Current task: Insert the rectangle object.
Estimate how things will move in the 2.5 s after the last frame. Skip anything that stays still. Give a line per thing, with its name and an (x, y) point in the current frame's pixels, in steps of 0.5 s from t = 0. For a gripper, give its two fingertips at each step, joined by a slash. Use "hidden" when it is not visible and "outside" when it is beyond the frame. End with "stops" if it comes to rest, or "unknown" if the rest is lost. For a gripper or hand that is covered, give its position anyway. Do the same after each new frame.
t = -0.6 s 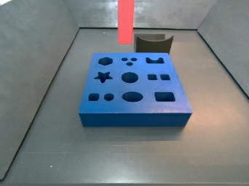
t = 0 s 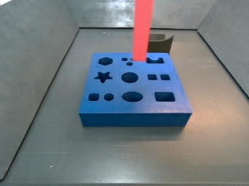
red rectangular peg: (143, 16) (161, 35) (165, 45) (170, 55) (173, 64) (174, 64)
robot gripper: outside (153, 14)/(177, 16) (158, 27)/(179, 31) (163, 39)/(180, 46) (168, 49)/(181, 58) (175, 48)/(178, 59)

